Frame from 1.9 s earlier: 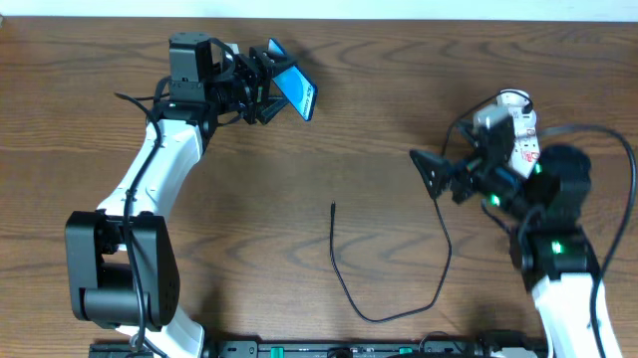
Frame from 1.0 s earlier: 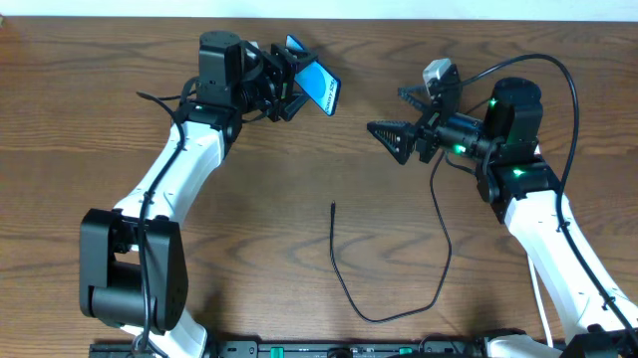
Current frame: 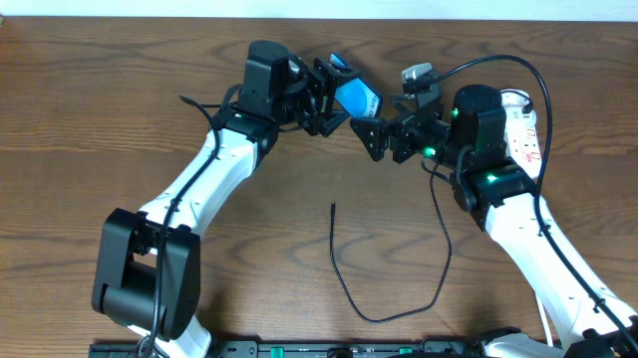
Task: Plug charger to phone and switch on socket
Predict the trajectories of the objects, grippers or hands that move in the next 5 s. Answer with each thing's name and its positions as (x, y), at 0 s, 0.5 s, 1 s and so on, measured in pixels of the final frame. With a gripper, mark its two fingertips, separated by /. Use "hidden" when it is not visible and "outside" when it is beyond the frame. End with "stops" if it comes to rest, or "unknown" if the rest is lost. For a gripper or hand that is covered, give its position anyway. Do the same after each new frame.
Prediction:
blue-screen smartphone: (355, 88) (372, 96) (378, 98) (384, 100) (385, 104) (385, 107) (390, 104) (413, 91) (414, 79) (379, 71) (366, 72)
robot's left gripper: (350, 107)/(359, 74) (368, 117)/(377, 83) (369, 116)/(377, 80) (381, 121)/(390, 86) (381, 121)/(390, 86) (381, 121)/(389, 85) (376, 116)/(384, 72) (376, 99)/(384, 58) (345, 79)/(352, 44) (317, 52)/(323, 15) (332, 53)/(337, 23)
robot's right gripper: (352, 121)/(389, 100) (356, 120)/(396, 102) (359, 116)/(399, 103) (363, 114)/(395, 104) (370, 112)/(389, 106) (386, 107)/(386, 107) (384, 102)/(385, 102) (425, 86)/(425, 86) (425, 71)/(425, 71) (391, 72)/(391, 72) (380, 70)/(380, 70)

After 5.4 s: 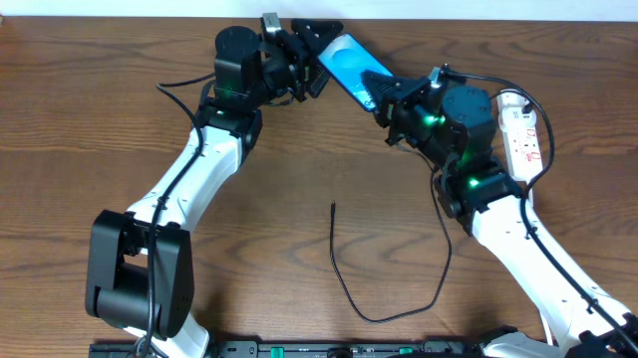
blue-screen smartphone: (356, 73) (352, 77) (352, 78) (352, 78) (329, 76) (292, 73) (255, 70) (216, 80) stops
robot's left gripper: (338, 57)/(342, 26) (345, 59)/(349, 32) (346, 54)/(348, 39) (346, 47)/(346, 45) (346, 48)/(347, 46) (316, 36)/(316, 34) (254, 33)/(254, 31) (220, 46)/(219, 44) stops
robot's right gripper: (364, 75)/(364, 75) (356, 80)/(356, 80) (356, 81)/(356, 81) (355, 81)/(355, 81) (351, 68)/(350, 99) (351, 65)/(350, 102) (349, 69)/(352, 108) (344, 115)/(369, 146) (340, 132)/(379, 160) (314, 193)/(358, 210) (309, 217)/(351, 229)

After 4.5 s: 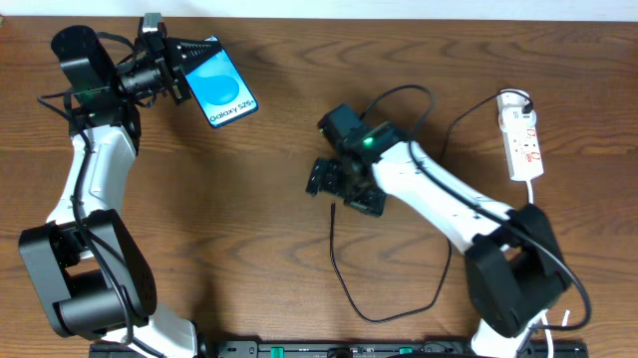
black charging cable: (420, 221) (420, 221) (420, 221) (420, 221) (420, 221) (419, 221) (415, 219) (396, 211) (384, 202) (383, 201) (381, 194)
robot's right gripper: (314, 193)/(358, 210) (309, 217)/(351, 229) (313, 212)/(357, 224) (316, 215)/(352, 224) (328, 217)/(340, 220) (331, 216)/(337, 218) (327, 216)/(327, 216) (277, 212)/(277, 212) (250, 189)/(250, 189) (263, 189)/(263, 189) (261, 179)/(261, 179)

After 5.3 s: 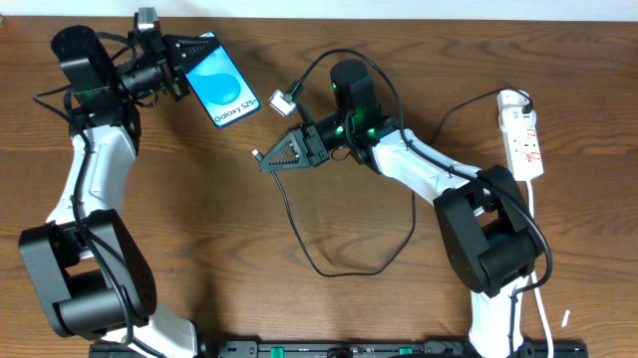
black charging cable: (380, 190) (377, 184) (375, 180) (373, 178) (372, 175) stops
robot's right gripper: (262, 166)/(262, 166) (258, 151)/(258, 151) (257, 148)/(257, 148) (254, 142)/(254, 142) (252, 138)/(252, 138) (252, 135)/(252, 135) (252, 134)/(252, 134) (254, 130)/(254, 130) (249, 130)/(249, 130) (249, 130)/(249, 130) (247, 137)/(247, 137)

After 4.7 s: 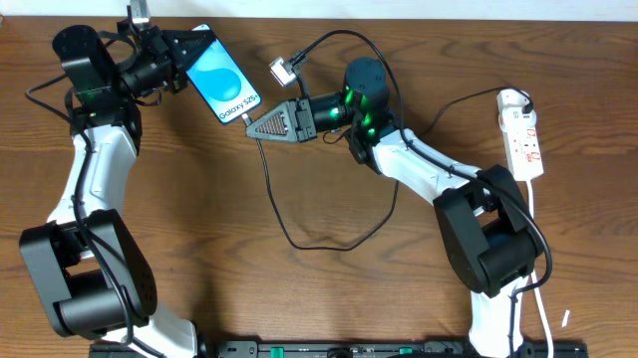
robot's right gripper: (248, 132)/(248, 132) (247, 139)/(247, 139) (247, 138)/(247, 138) (245, 129)/(245, 129) (239, 124)/(239, 124) (238, 120)/(239, 121) (243, 116)/(246, 117) (247, 132)/(247, 132) stops

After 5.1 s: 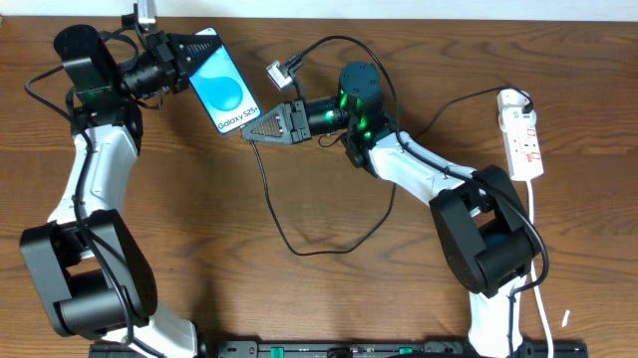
blue-screen smartphone: (220, 82) (222, 84) (224, 87) (225, 88) (227, 94) (233, 121) (238, 148) (236, 177) (234, 198) stops
black charging cable: (367, 176) (368, 177) (368, 179) (369, 180) (370, 182) (375, 193) (381, 203) (384, 211) (386, 217) stops
robot's left gripper: (220, 42)/(220, 41) (223, 45)/(223, 45) (227, 48)/(227, 47) (227, 48)/(227, 48) (227, 49)/(227, 48) (231, 63)/(231, 62) (240, 122)/(240, 121) (228, 162)/(229, 161) (225, 179)/(226, 177) (223, 181)/(228, 174) (221, 184)/(231, 169)
robot's right gripper: (244, 133)/(244, 133) (242, 128)/(245, 129) (250, 120)/(253, 120) (280, 100)/(285, 105) (305, 135)/(333, 151) (358, 117)/(403, 128) (373, 125)/(420, 136) (374, 128)/(421, 139) (367, 132)/(415, 142) stops

